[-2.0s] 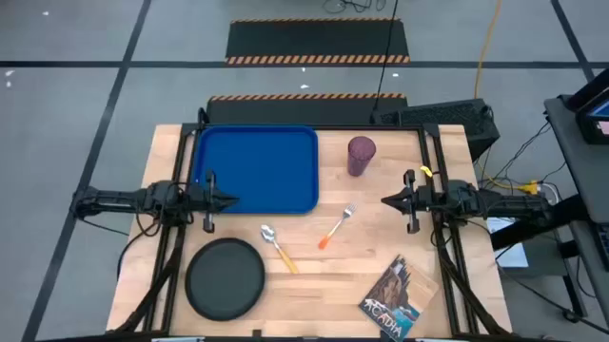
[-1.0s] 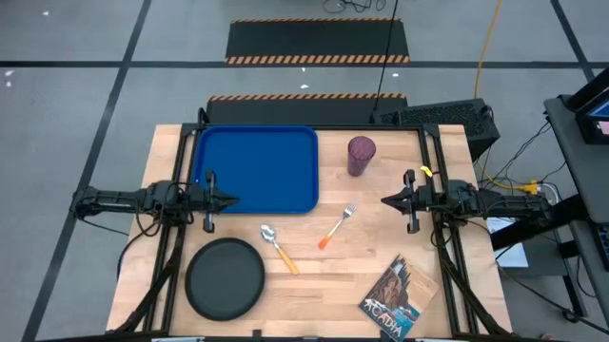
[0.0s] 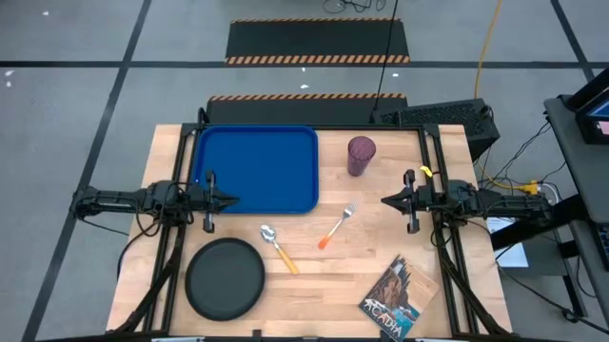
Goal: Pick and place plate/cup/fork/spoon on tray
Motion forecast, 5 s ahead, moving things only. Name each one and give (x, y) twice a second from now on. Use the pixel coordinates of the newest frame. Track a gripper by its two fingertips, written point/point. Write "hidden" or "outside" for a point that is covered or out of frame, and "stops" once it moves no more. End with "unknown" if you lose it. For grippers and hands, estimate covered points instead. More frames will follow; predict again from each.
robot's left gripper: (240, 200)/(240, 202) (240, 200)/(240, 202) (240, 200)/(240, 202) (240, 200)/(240, 202) (240, 200)/(240, 202) (240, 200)/(240, 202) (239, 199)/(239, 201) (239, 198)/(239, 200) (225, 185)/(225, 187) (224, 170)/(224, 172) (257, 170)/(257, 172)

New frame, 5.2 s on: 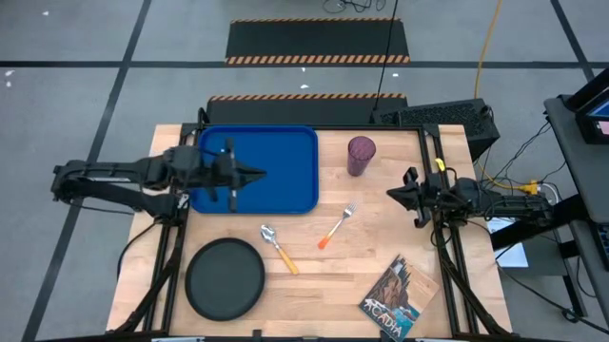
purple plastic cup: (360, 156) (360, 156) (360, 156) (360, 156) (360, 156) (360, 156) (360, 156) (357, 159) (354, 168) (347, 187) (341, 207)
robot's left gripper: (267, 172)/(267, 174) (271, 161)/(271, 162) (276, 162)/(277, 164) (288, 165)/(288, 167) (289, 161)/(290, 163) (289, 167)/(290, 168) (289, 167)/(290, 169) (295, 167)/(296, 169) (316, 167)/(318, 180) (327, 172)/(328, 186) (332, 195)/(330, 208)
robot's right gripper: (388, 192)/(388, 192) (398, 155)/(398, 155) (366, 159)/(366, 159) (356, 170)/(356, 170) (361, 155)/(363, 151) (358, 163)/(361, 152) (360, 161)/(362, 156) (359, 162)/(359, 162) (350, 180)/(350, 179) (349, 198)/(349, 198) (342, 216)/(342, 216)

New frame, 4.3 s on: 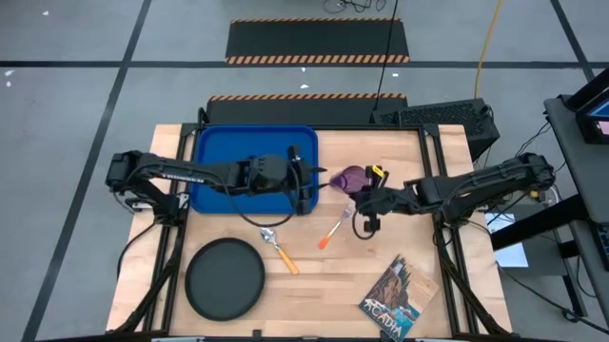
purple plastic cup: (349, 180) (344, 199) (338, 218) (337, 234) (336, 240) (336, 243) (337, 248) (334, 235) (334, 219) (333, 217) (327, 211)
robot's left gripper: (326, 170)/(328, 183) (331, 183)/(331, 198) (336, 210)/(331, 225) (337, 227)/(330, 239) (332, 227)/(325, 237) (331, 230)/(322, 239) (330, 231)/(321, 239) (331, 232)/(321, 240) (332, 224)/(324, 233) (330, 223)/(325, 227) (323, 223)/(323, 224)
robot's right gripper: (350, 196)/(350, 195) (344, 203)/(344, 203) (344, 228)/(344, 228) (347, 240)/(347, 240) (348, 242)/(348, 242) (351, 248)/(350, 248) (353, 253)/(352, 252) (346, 240)/(345, 240) (342, 230)/(342, 230) (341, 230)/(340, 229) (344, 228)/(342, 224)

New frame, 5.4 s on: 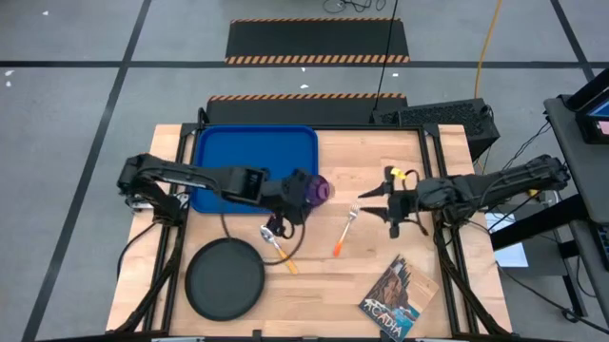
purple plastic cup: (313, 192) (260, 142) hidden hidden (213, 124) stops
robot's left gripper: (310, 204)/(310, 205) (261, 155)/(261, 155) (228, 121)/(228, 122) (219, 113)/(219, 113) (218, 124)/(219, 125) (221, 126)/(221, 127) (219, 125)/(224, 128) (214, 121)/(220, 124) (212, 115)/(219, 119) (234, 133)/(238, 137) (253, 173)/(254, 175)

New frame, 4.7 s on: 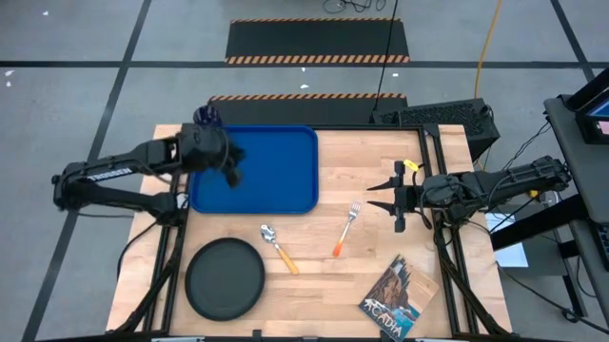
black round plate: (225, 278) (225, 278) (225, 278) (225, 278) (225, 278) (225, 278) (225, 278) (224, 277) (228, 275) (235, 274) (247, 251)
robot's left gripper: (245, 150)/(248, 154) (260, 191)/(261, 194) (273, 243)/(273, 246) (272, 293)/(272, 297) (251, 315)/(254, 326) (246, 311)/(251, 328) (243, 308)/(249, 324) (241, 308)/(243, 315) (241, 310)/(241, 311) (245, 313)/(245, 313) (251, 293)/(251, 294)
robot's right gripper: (368, 201)/(368, 190) (368, 201)/(368, 190) (368, 200)/(368, 189) (361, 203)/(361, 192) (353, 206)/(353, 195) stops

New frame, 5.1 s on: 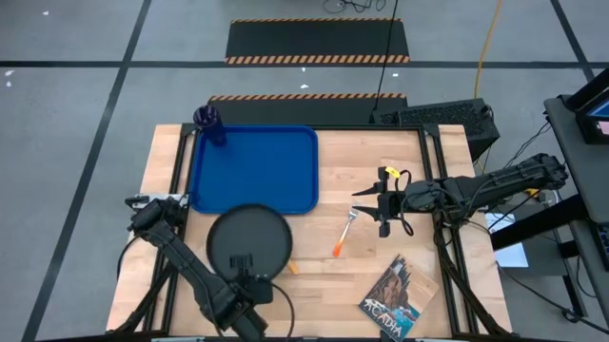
black round plate: (249, 245) (264, 217) (278, 189) (276, 176) (271, 163) (259, 159) (255, 162) stops
robot's left gripper: (252, 286)/(252, 286) (262, 258)/(262, 258) (272, 231)/(272, 231) (279, 214)/(279, 214) (274, 200)/(274, 200) (271, 194)/(271, 194) (266, 191)/(266, 192) (264, 189)/(264, 191) (264, 182)/(267, 188) (271, 181)/(275, 187) (275, 182)/(278, 188)
robot's right gripper: (353, 206)/(353, 195) (355, 207)/(355, 197) (355, 207)/(355, 197) (357, 208)/(356, 197) (359, 209)/(358, 198) (361, 209)/(360, 199) (360, 209)/(361, 199) (358, 208)/(361, 200) (350, 226)/(355, 218) (343, 227)/(349, 222) (346, 229)/(353, 224)

